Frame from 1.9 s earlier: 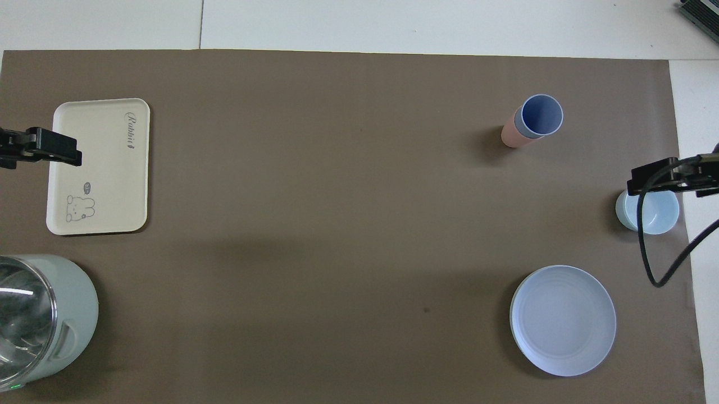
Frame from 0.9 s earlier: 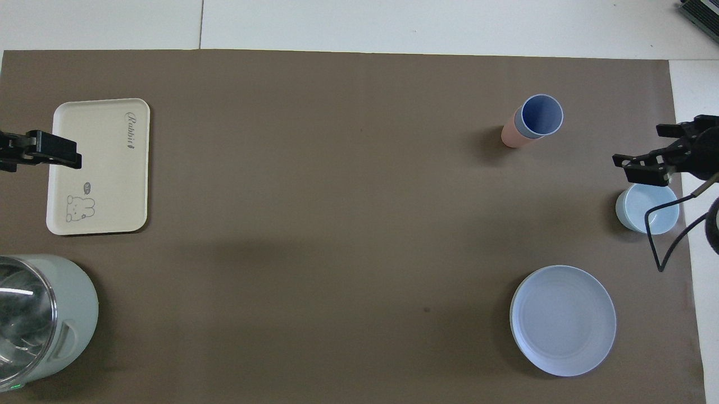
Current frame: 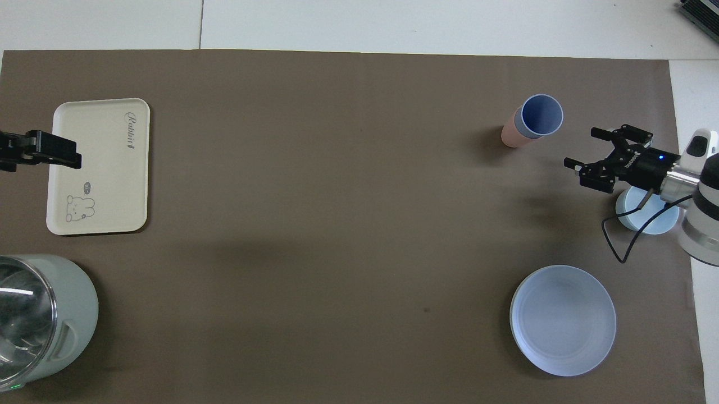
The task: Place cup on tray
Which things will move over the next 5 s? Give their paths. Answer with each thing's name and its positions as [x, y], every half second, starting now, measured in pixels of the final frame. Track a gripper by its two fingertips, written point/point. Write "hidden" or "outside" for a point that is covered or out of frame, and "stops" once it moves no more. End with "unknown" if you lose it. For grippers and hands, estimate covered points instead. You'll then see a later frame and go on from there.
blue cup: [535, 119] [535, 119] [536, 117] [540, 112] [536, 113] [532, 111] [531, 90] [435, 91] [380, 99] [364, 105] [356, 109]
pink cup: [527, 125] [527, 125] [527, 124] [529, 121] [527, 121] [526, 118] [526, 96] [436, 98] [388, 104] [376, 109] [368, 114]
robot's left gripper: [74, 161]/[12, 164] [73, 160]/[12, 164] [73, 159]/[14, 163] [79, 161]/[21, 164] [82, 163]/[25, 166] [83, 165]/[27, 168] [80, 165]/[24, 169] [85, 166]/[29, 169] [90, 164]/[36, 167] [217, 131]/[186, 142] [327, 116]/[302, 133]
robot's right gripper: [590, 131]/[565, 159] [564, 132]/[541, 159] [542, 119]/[518, 146] [546, 110]/[520, 136] [531, 105]/[506, 131] [527, 104]/[504, 127] [532, 70]/[506, 95] [450, 70]/[420, 102] [386, 91]/[360, 128] [384, 89]/[360, 128] [376, 94]/[353, 133]

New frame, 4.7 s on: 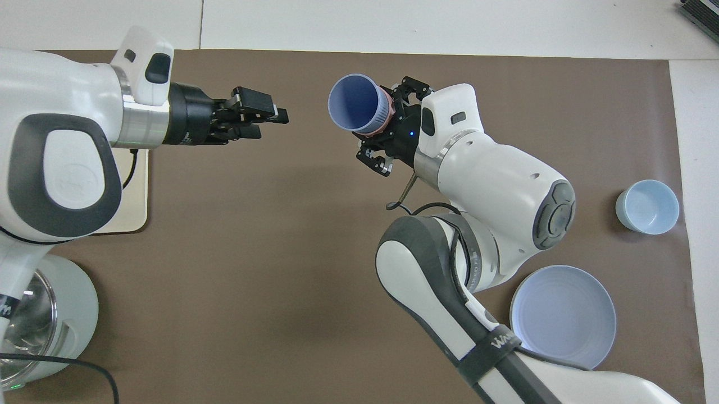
blue cup: [361, 105] [353, 112] [351, 112] [349, 110] [296, 102] [218, 100] [101, 123] [83, 142] [72, 160] [76, 153] [84, 153]
pink cup: [373, 110] [365, 116] [364, 117] [365, 116] [394, 97] [441, 76] [525, 62] [542, 76] [545, 99] [534, 107] [531, 121]
robot's left gripper: [277, 115]/[251, 131] [341, 116]/[314, 132] [348, 127]/[335, 135] [339, 124]/[332, 128] [276, 107]/[274, 108] [152, 101]/[150, 102] [72, 129]/[69, 130] [54, 153]/[52, 153] [48, 166]/[46, 167] [56, 155]/[49, 158] [63, 151]/[34, 162]
robot's right gripper: [382, 90]/[358, 129] [372, 97]/[348, 136] [372, 97]/[349, 136] [374, 96]/[351, 135] [401, 75]/[373, 114] [475, 53]/[439, 82] [539, 54]/[503, 74] [545, 70]/[516, 90] [548, 85]/[523, 105] [533, 97]/[510, 118] [538, 105]/[511, 130]

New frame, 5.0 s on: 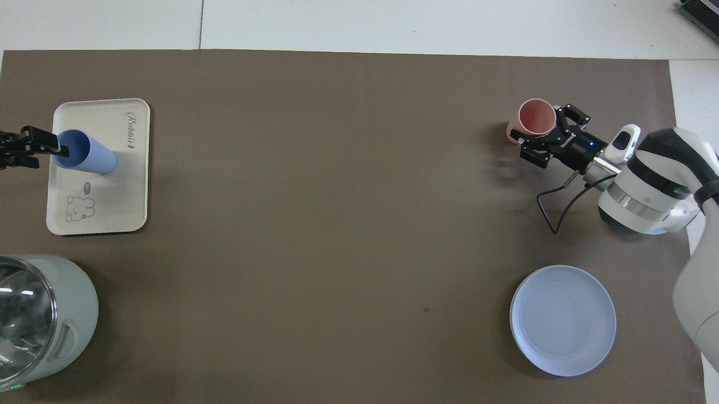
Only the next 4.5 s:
robot's left gripper: [63, 151]/[34, 162] [77, 149]/[39, 150] [69, 146]/[20, 140] [63, 162]/outside [73, 162]/[10, 153] [79, 175]/[16, 167] stops
robot's right gripper: [538, 105]/[511, 130] [551, 89]/[522, 116] [572, 77]/[537, 106] [600, 80]/[564, 115] [623, 96]/[592, 140] [652, 116]/[618, 161] [620, 141]/[574, 168] [645, 185]/[589, 185] [693, 196]/[631, 191] [696, 202]/[636, 195]

